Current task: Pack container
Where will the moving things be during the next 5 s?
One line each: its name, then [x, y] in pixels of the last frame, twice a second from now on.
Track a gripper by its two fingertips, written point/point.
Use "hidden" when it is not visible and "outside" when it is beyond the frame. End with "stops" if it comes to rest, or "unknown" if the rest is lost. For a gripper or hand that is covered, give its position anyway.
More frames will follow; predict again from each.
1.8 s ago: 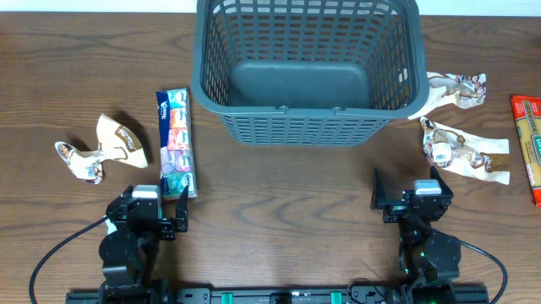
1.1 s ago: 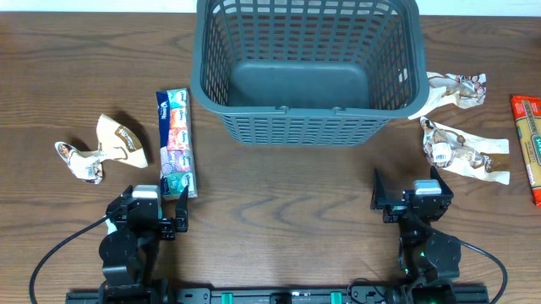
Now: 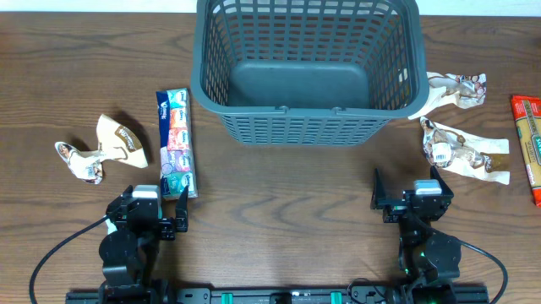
robot's right gripper: [381, 170]/[428, 168] [446, 151]/[499, 172] [449, 122]/[508, 139] [481, 86]/outside [522, 96]/outside outside outside outside outside outside [509, 95]/[527, 135]

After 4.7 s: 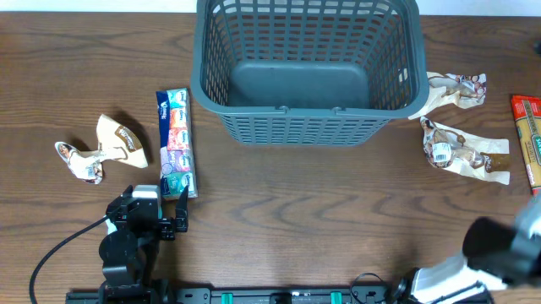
cream and brown pouch with barcode label: [464, 152] [464, 152] [464, 152] [464, 152] [463, 153] [462, 153] [457, 153] [456, 151] [501, 84] [480, 19] [384, 21]
robot's right gripper: outside [505, 108]/[516, 147] [483, 119]/[494, 154] [459, 133]/[468, 167] [452, 139]/[461, 172] [452, 142]/[464, 174] [452, 148]/[460, 167] [454, 157]/[454, 157] [509, 89]/[510, 90] outside [371, 2]/[372, 2]

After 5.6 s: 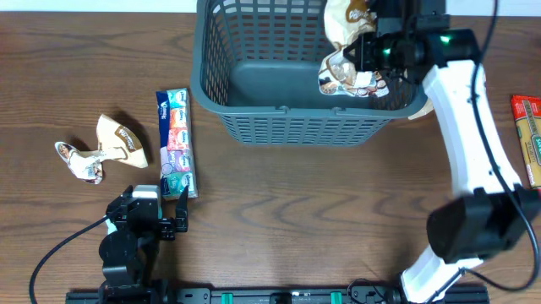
cream and brown pouch with barcode label: [348, 52] [338, 68] [332, 81] [333, 86] stops
robot's right gripper: [351, 53]/[351, 53] [341, 81]/[341, 81] [333, 89]/[335, 89] [320, 98]/[347, 93] [321, 32]/[361, 24] outside outside [525, 9]/[538, 56] [482, 29]/[491, 70] [456, 78]/[462, 113] [451, 75]/[459, 110]

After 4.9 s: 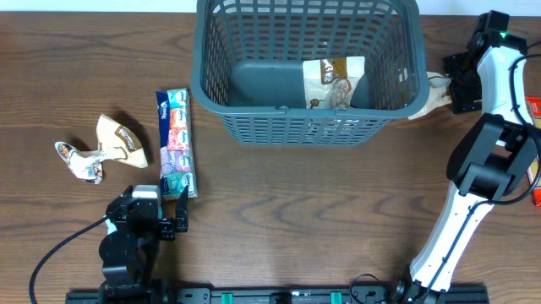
crumpled cream and brown pouch: [449, 92] [447, 95] [445, 99] [443, 101] [459, 61] [434, 28] [366, 42] [326, 59] [326, 82] [317, 86] [306, 87]
robot's right gripper: [451, 76]/[459, 111] [445, 88]/[453, 121] [441, 93]/[450, 122] [446, 109]/[446, 109] [463, 75]/[463, 76] outside [340, 7]/[341, 7] [331, 56]/[332, 55] [329, 87]/[330, 87] [316, 87]/[344, 81] outside

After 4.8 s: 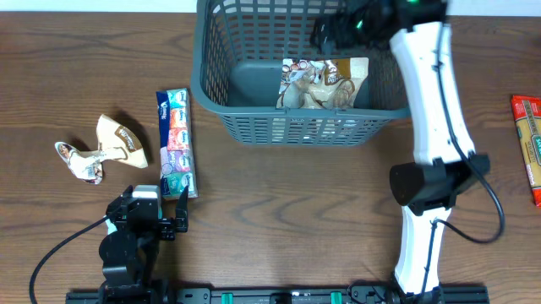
robot's right gripper: [317, 34]/[358, 24] outside outside outside outside outside outside [539, 170]/outside [522, 169]/outside [530, 163]/outside [537, 160]/[538, 160]

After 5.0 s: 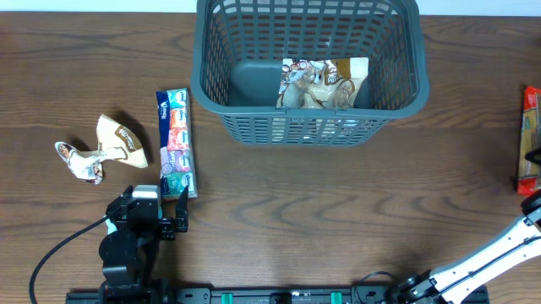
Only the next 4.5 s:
red and yellow spaghetti packet: [533, 141] [509, 88] [485, 38] [467, 11] [371, 17] [326, 50] [324, 64] [315, 87] [314, 91] [314, 91]
robot's right gripper: [537, 160]/[538, 160] [476, 119]/[477, 120] [507, 32]/[508, 32] outside [353, 2]/[354, 1] [333, 71]/[334, 70] [337, 79]/[338, 78] [325, 101]/[340, 80] [325, 44]/[351, 15] outside

